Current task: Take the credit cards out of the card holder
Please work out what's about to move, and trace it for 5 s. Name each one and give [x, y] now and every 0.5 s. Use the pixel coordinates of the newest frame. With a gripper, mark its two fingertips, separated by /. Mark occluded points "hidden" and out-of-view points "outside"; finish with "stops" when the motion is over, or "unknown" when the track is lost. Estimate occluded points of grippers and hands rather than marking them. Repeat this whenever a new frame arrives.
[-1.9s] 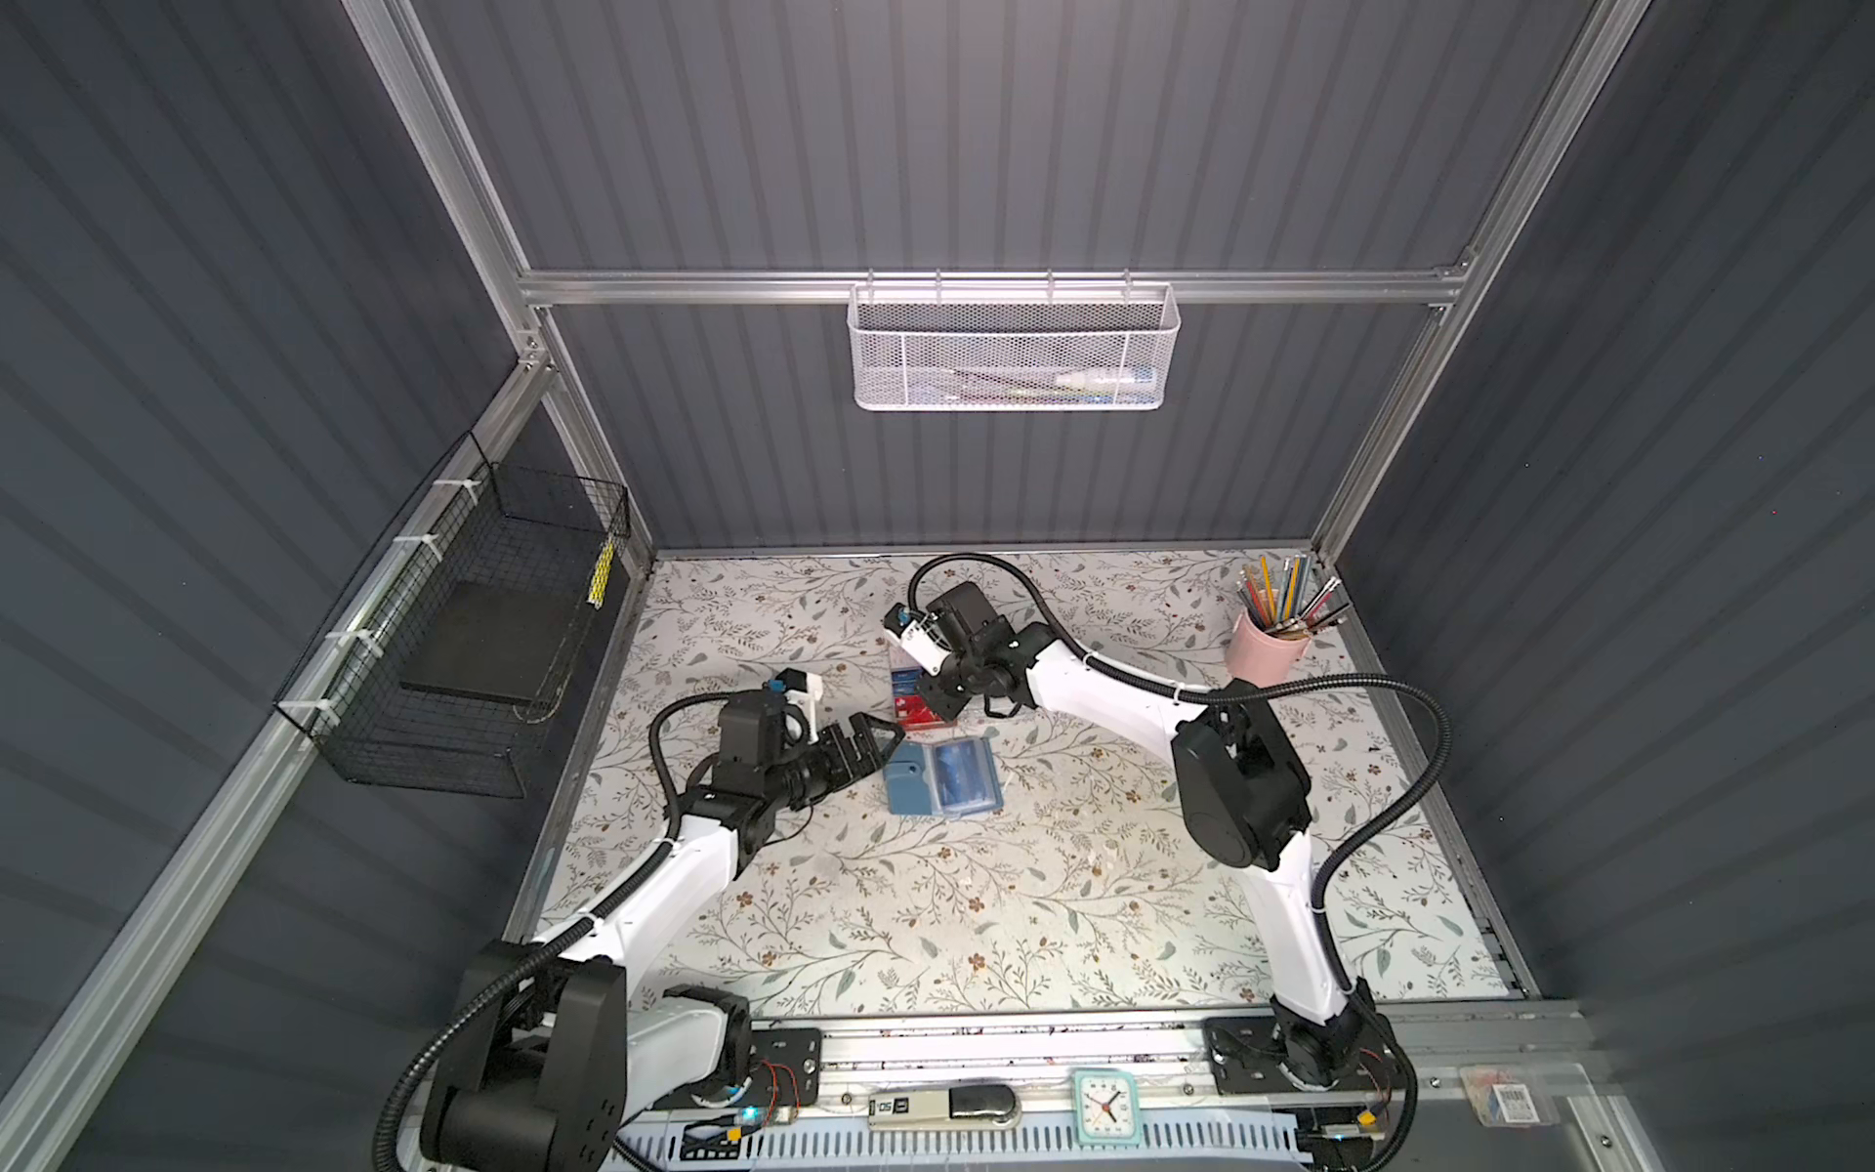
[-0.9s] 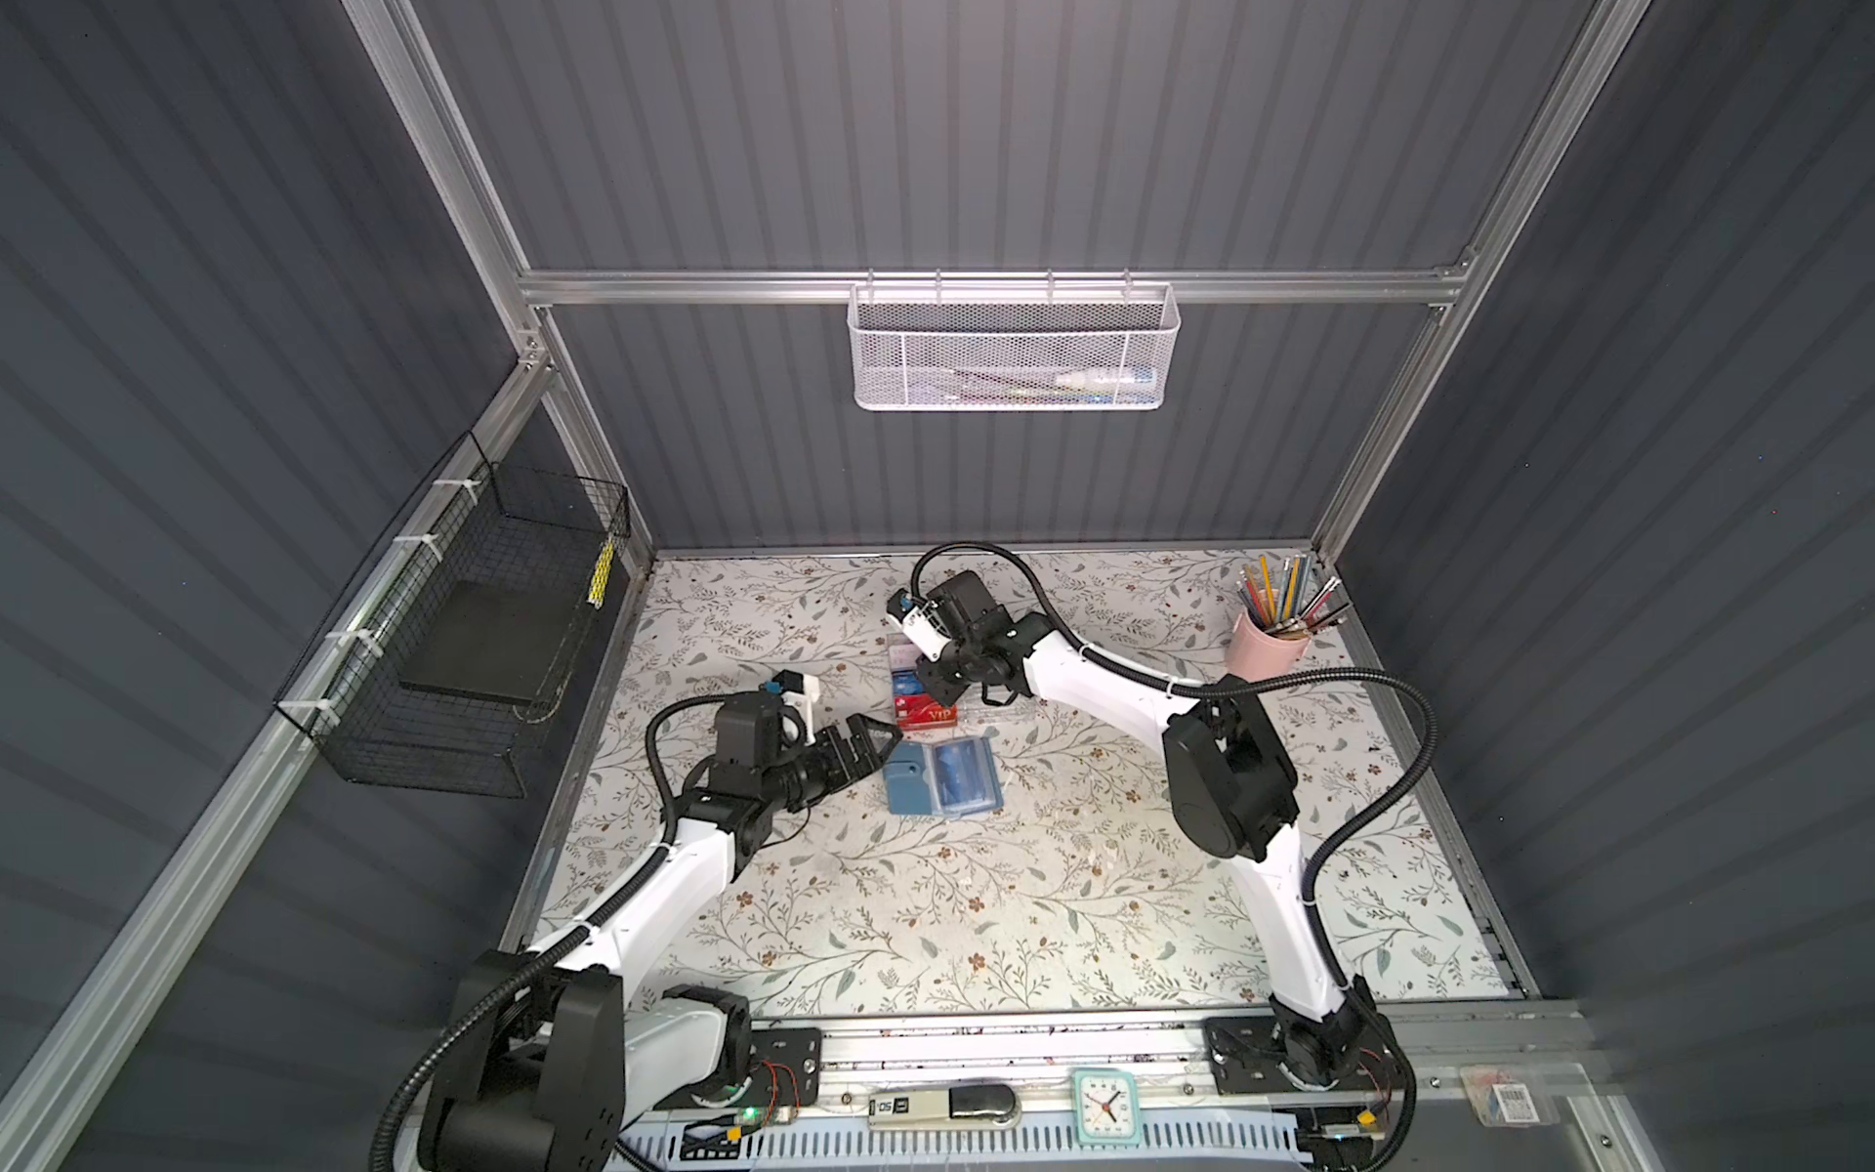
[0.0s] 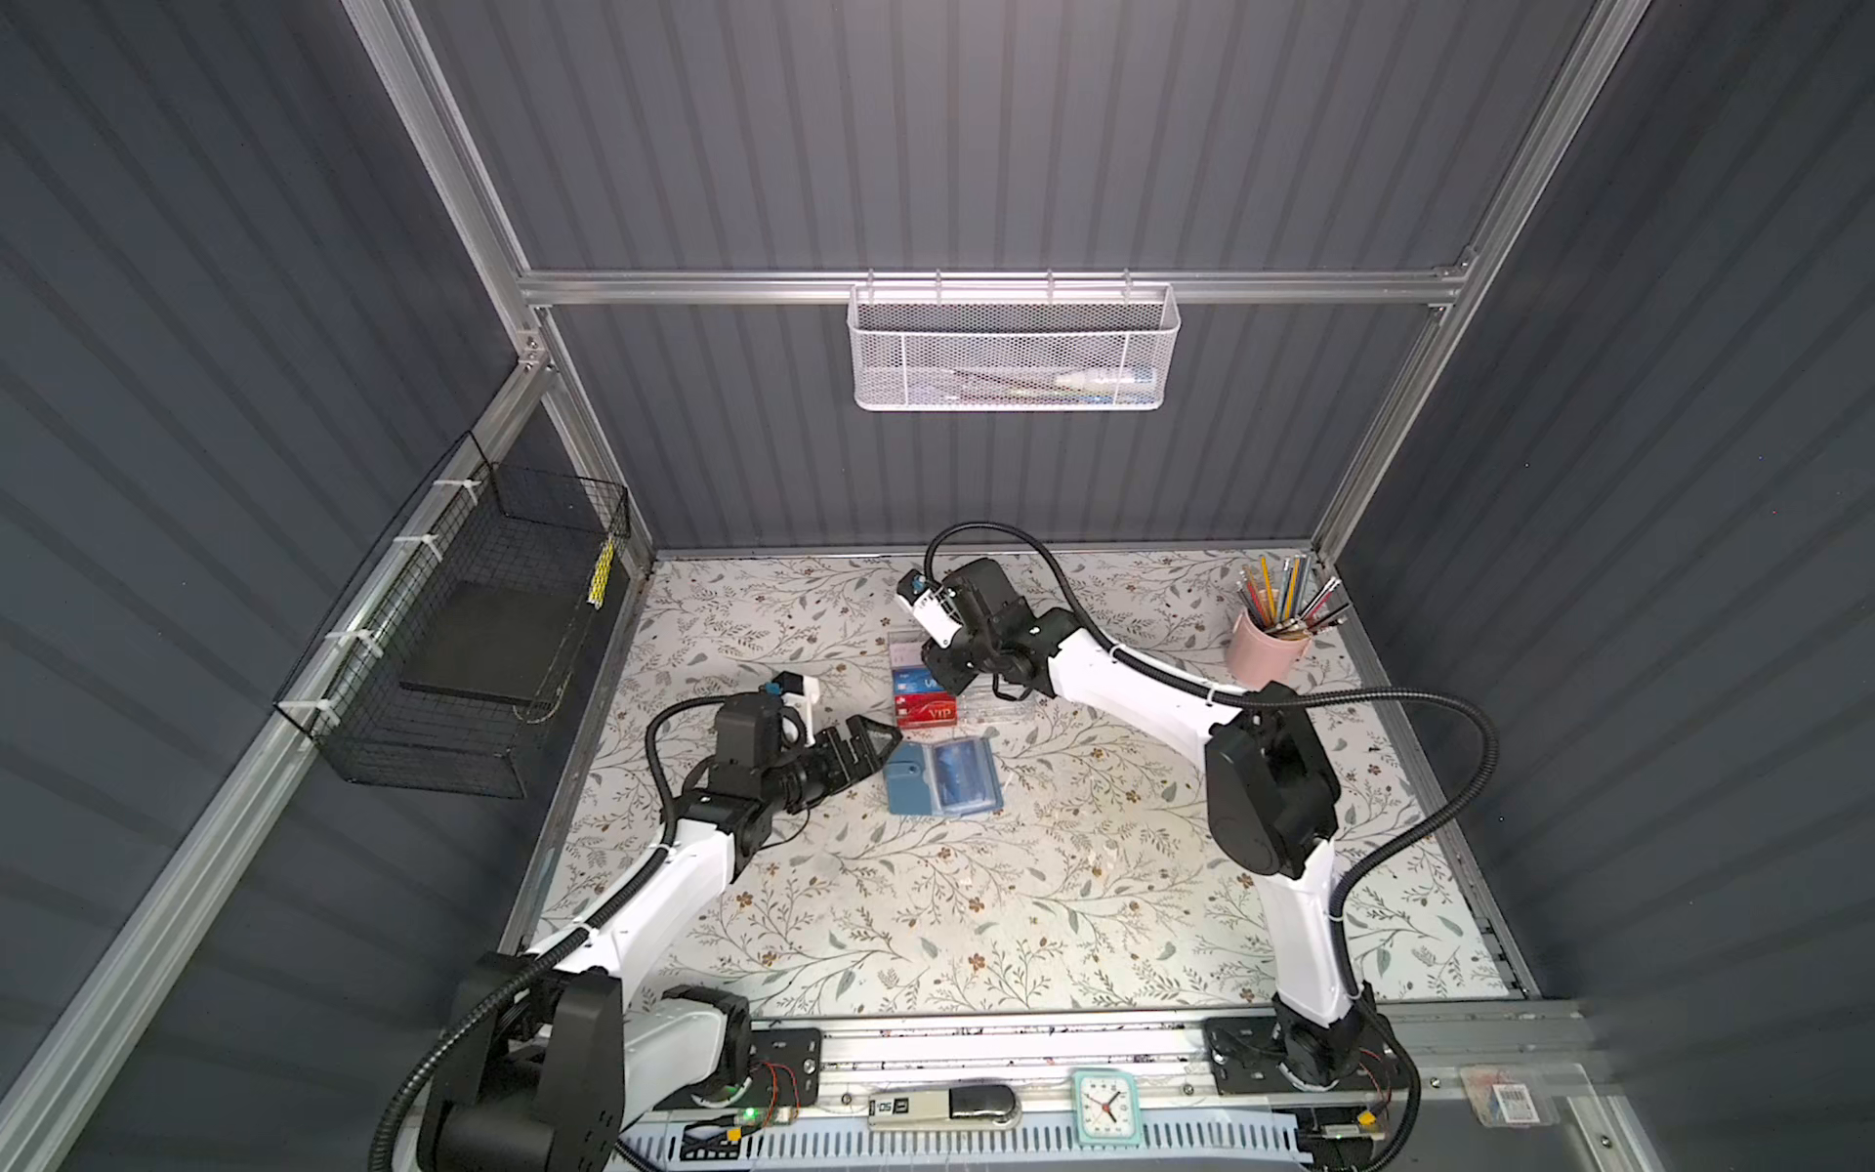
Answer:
robot's left gripper: [852, 762]/[898, 734] [847, 767]/[894, 740] [896, 770]/[938, 746] [912, 775]/[948, 739] [896, 790]/[929, 751] [891, 797]/[922, 757] [888, 800]/[918, 759] [889, 800]/[918, 761] [887, 799]/[916, 760] [881, 800]/[908, 759] [864, 802]/[886, 758]
robot's right gripper: [922, 657]/[933, 645] [936, 680]/[988, 638] [987, 757]/[1046, 731] [977, 807]/[1031, 792] [950, 801]/[1002, 789] [932, 796]/[983, 783] [925, 797]/[975, 785] [925, 800]/[973, 789] [914, 803]/[961, 789] [883, 798]/[928, 781] [875, 809]/[920, 794]

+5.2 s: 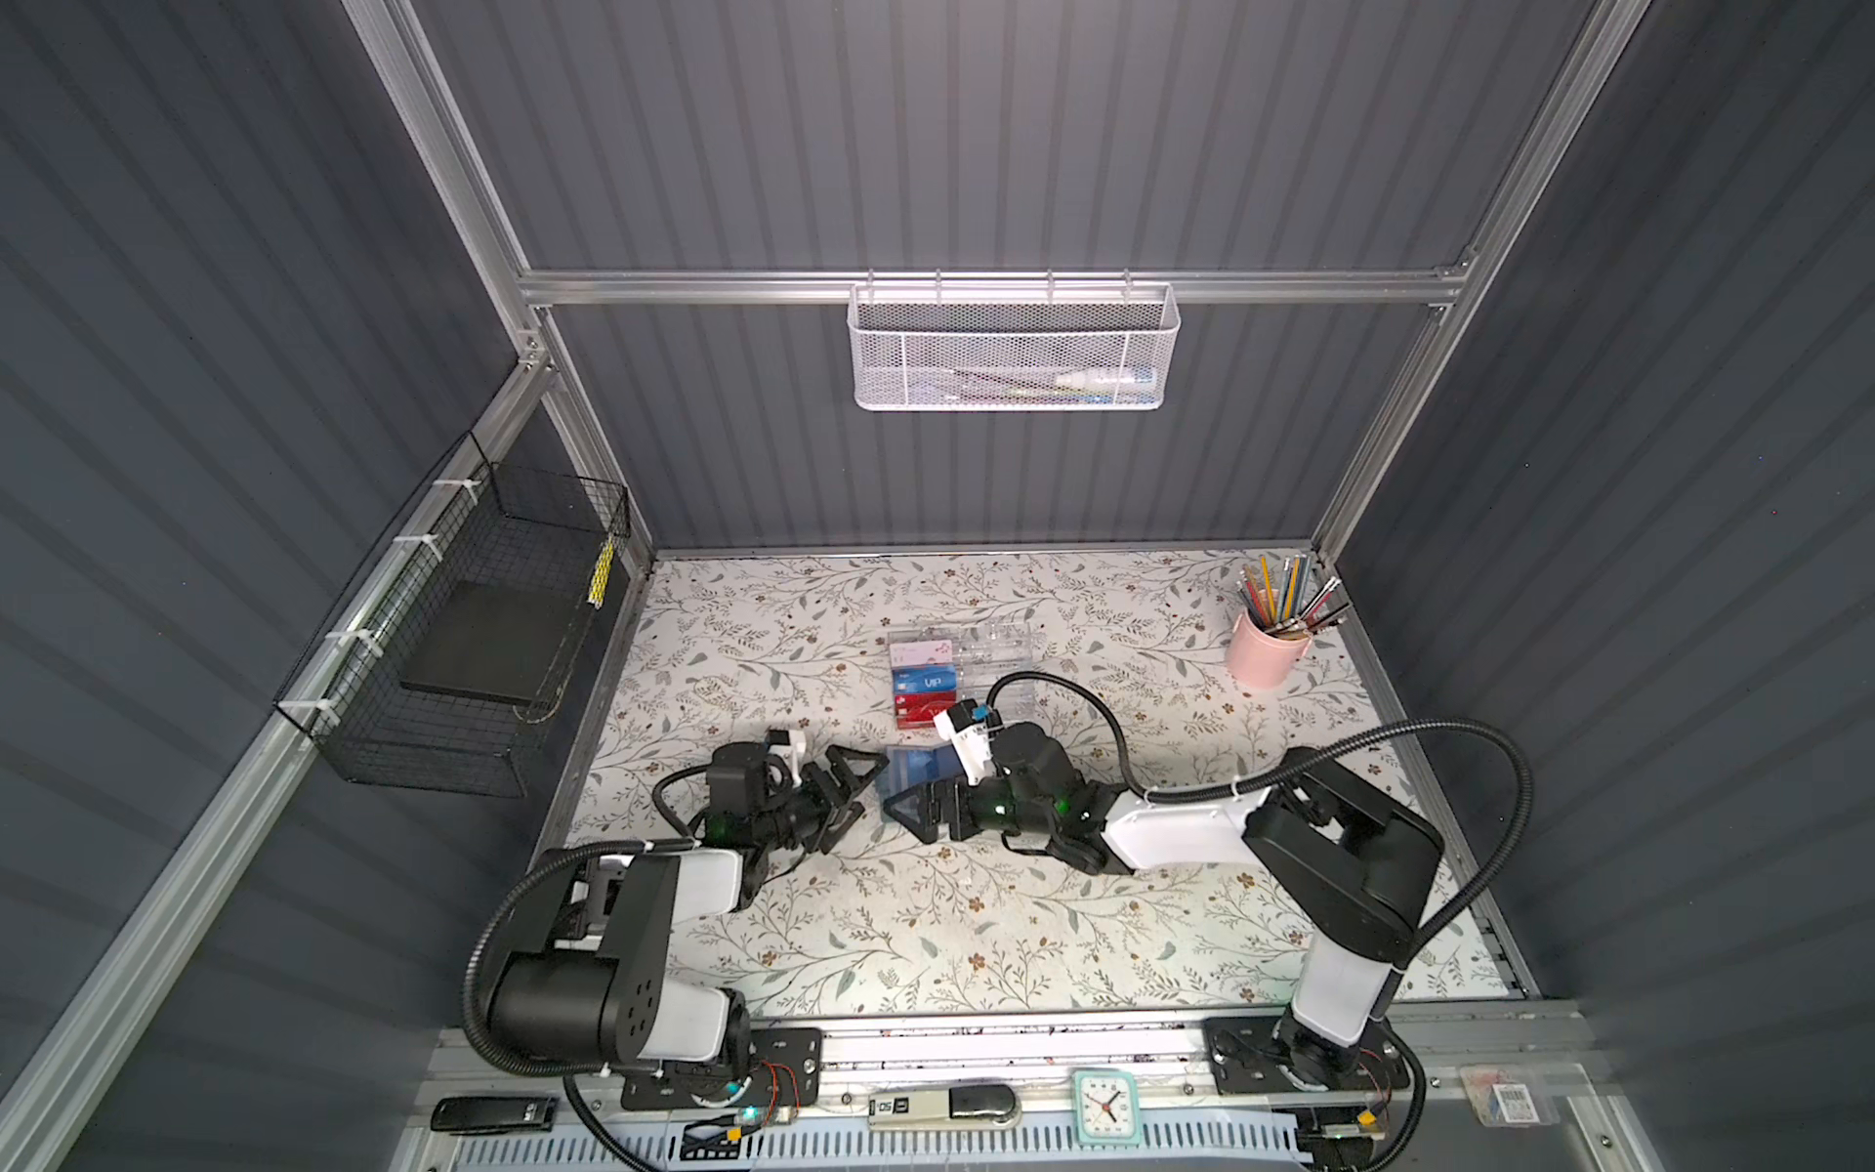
robot's left gripper: [862, 805]/[885, 760] [867, 749]/[888, 707] [899, 759]/[920, 715] [889, 783]/[909, 739] stops
robot's right gripper: [884, 808]/[929, 792] [915, 806]/[960, 793] [916, 801]/[960, 790] [910, 803]/[954, 795] [901, 795]/[940, 791] [900, 795]/[930, 793] [905, 792]/[929, 792] [915, 787]/[927, 788] [923, 787]/[924, 787] [928, 782]/[929, 782] [941, 771]/[943, 771]

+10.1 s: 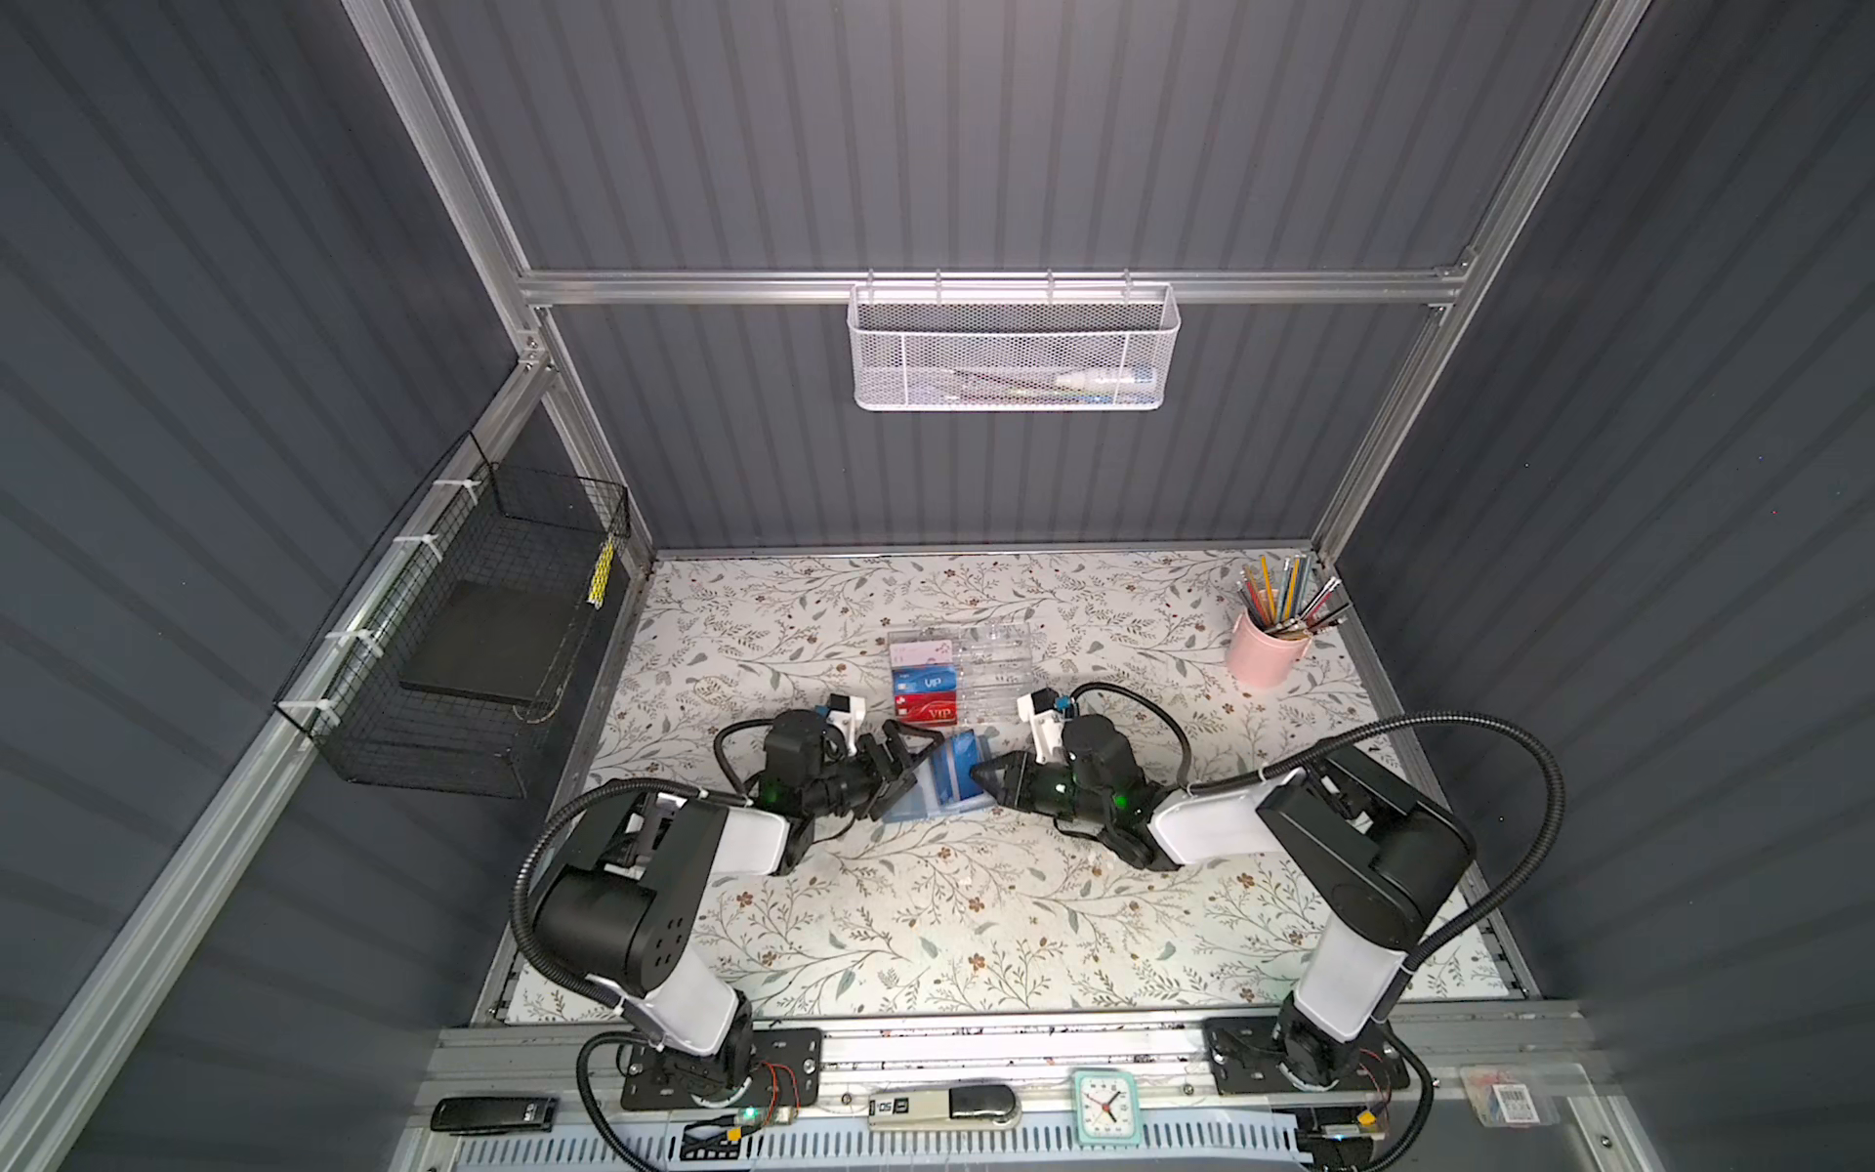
blue credit card: [964, 765] [967, 744] [967, 737] [967, 738] [967, 736] [967, 738] [967, 735] [947, 722] [928, 709] [918, 731] [918, 759]
robot's left gripper: [917, 777]/[943, 740] [948, 755]/[976, 733] [956, 746]/[972, 736] [954, 740]/[970, 732] [953, 731]/[968, 726] [955, 721]/[965, 719] [962, 718]/[966, 718] [950, 721]/[951, 721] [908, 671]/[909, 670] [870, 735]/[871, 733] [879, 749]/[879, 748]
robot's right gripper: [971, 772]/[972, 773] [976, 745]/[977, 745] [978, 746]/[979, 746] [976, 750]/[977, 751] [972, 750]/[973, 751] [972, 750]/[973, 751] [967, 748]/[972, 752] [979, 739]/[994, 743] [975, 765]/[1029, 740] [953, 771]/[1007, 724] [920, 777]/[956, 737]

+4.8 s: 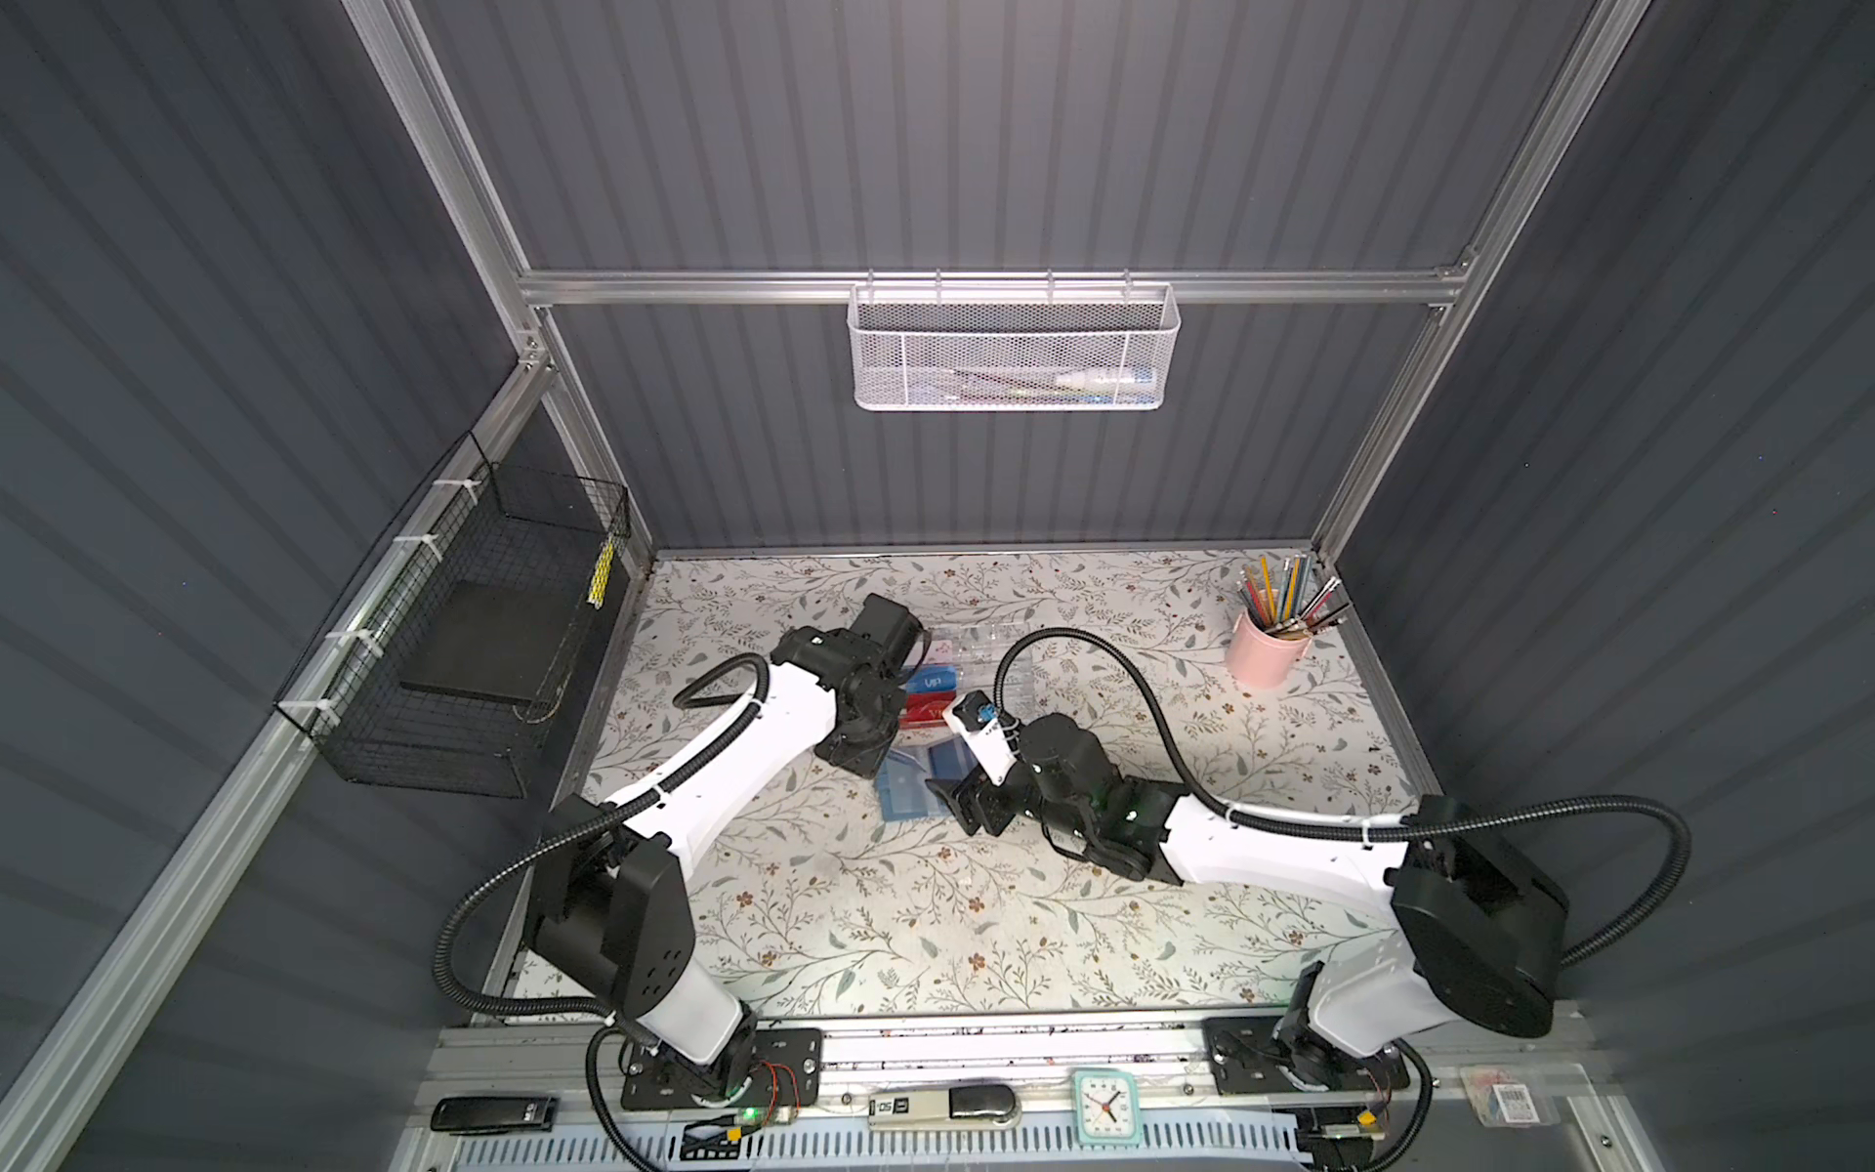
blue credit card: [917, 759] [920, 759] [924, 759] [926, 759] [926, 759] [923, 759] [943, 739] [936, 692] [927, 668] stops
robot's left gripper: [874, 747]/[875, 746] [882, 742]/[882, 741] [885, 750]/[885, 748] [891, 751]/[891, 750] [892, 752]/[892, 751] [878, 772]/[887, 745] [839, 756]/[863, 680] [870, 704]/[900, 648] [855, 703]/[882, 654] [870, 708]/[892, 660] [870, 711]/[891, 663]
robot's right gripper: [928, 782]/[969, 737] [919, 773]/[946, 743] [920, 766]/[935, 747] [919, 760]/[924, 755] [922, 762]/[924, 760] [922, 766]/[924, 764] [953, 745]/[955, 743] [956, 682]/[957, 680] [939, 666]/[940, 665] stops

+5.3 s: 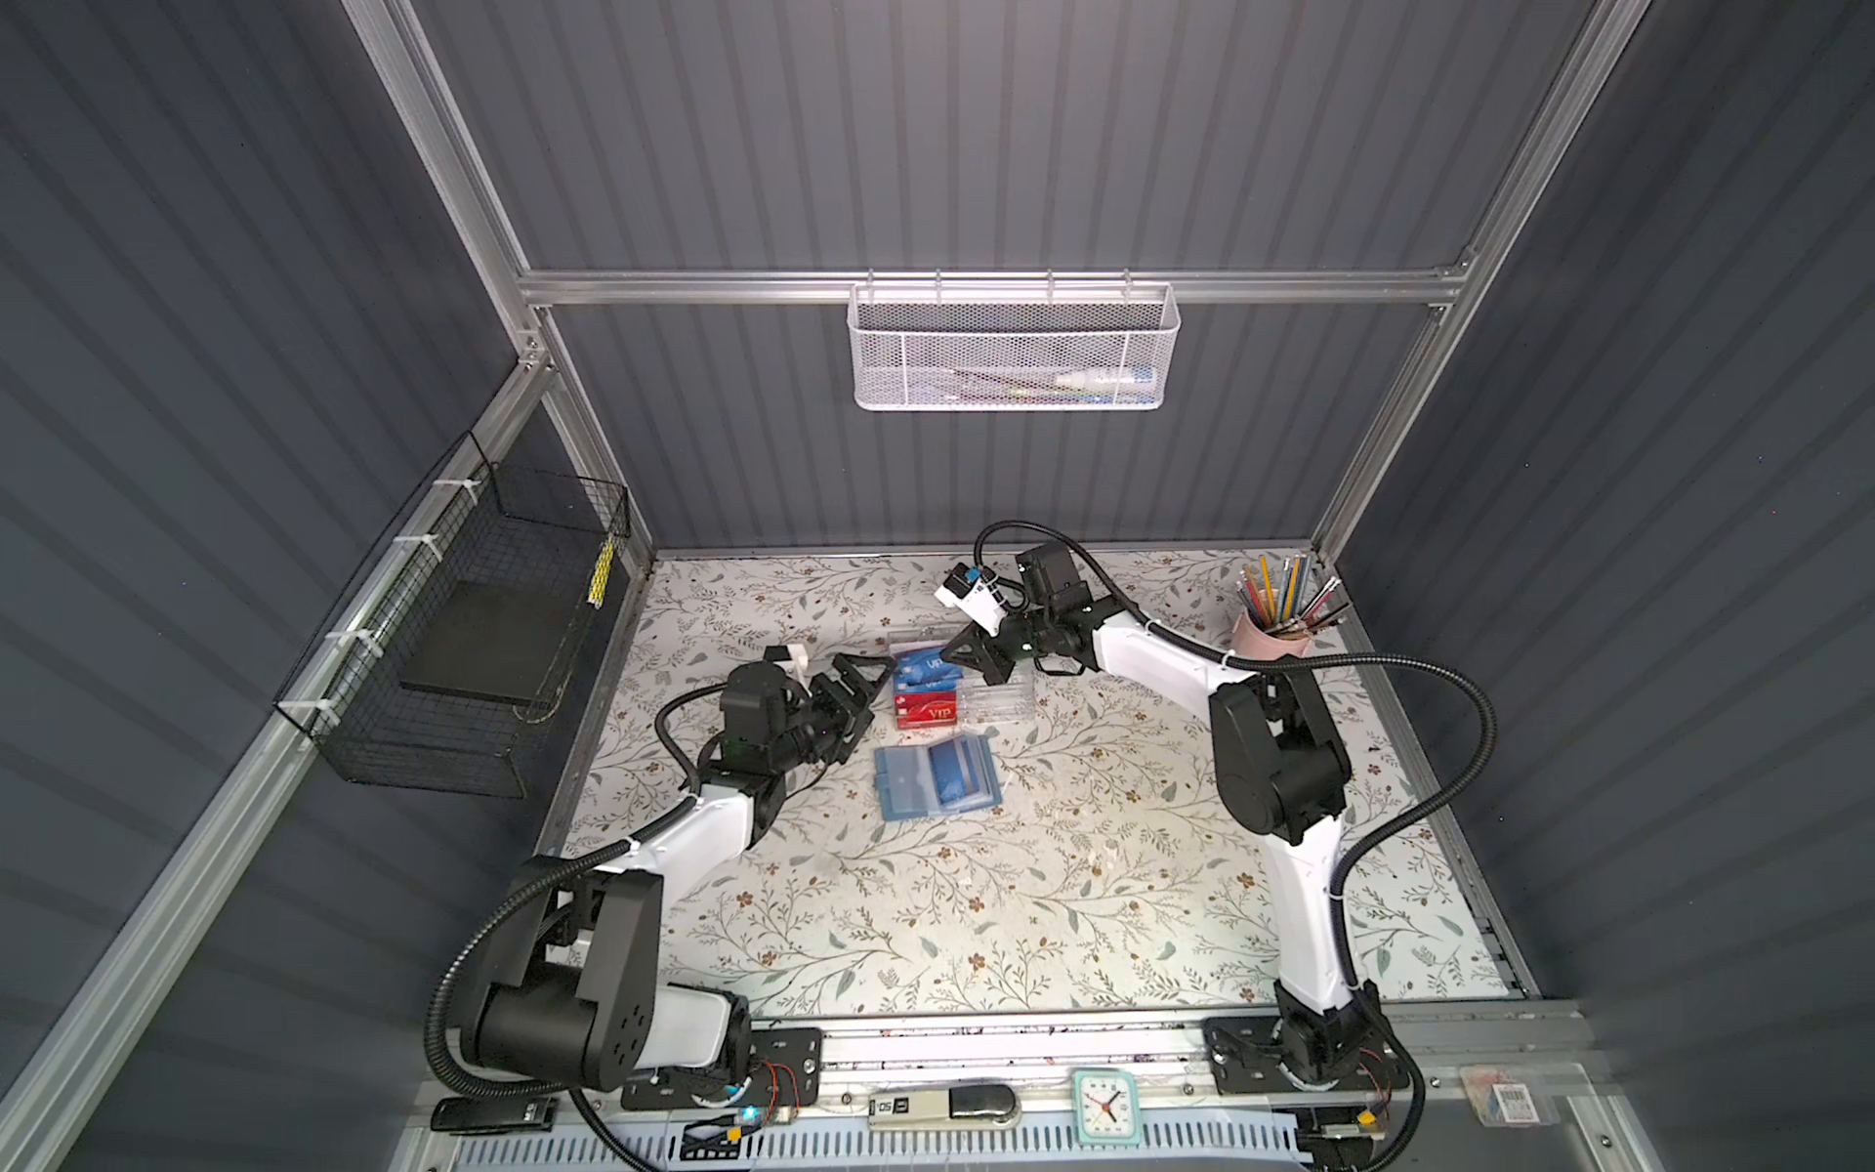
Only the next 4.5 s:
robot's left gripper: [871, 711]/[892, 663] [870, 711]/[889, 662] [870, 709]/[888, 660] [877, 700]/[893, 650] [884, 699]/[899, 649] [885, 695]/[899, 645] [885, 695]/[899, 645] [881, 696]/[898, 647] [870, 711]/[895, 666] [898, 759]/[932, 719]
robot's right gripper: [940, 657]/[941, 655] [933, 662]/[934, 660] [933, 661]/[934, 659] [936, 657]/[937, 655] [933, 650]/[935, 646] [934, 659]/[936, 654] [935, 661]/[938, 653] [940, 652]/[948, 636] [957, 678]/[989, 626] [993, 719]/[1037, 679]

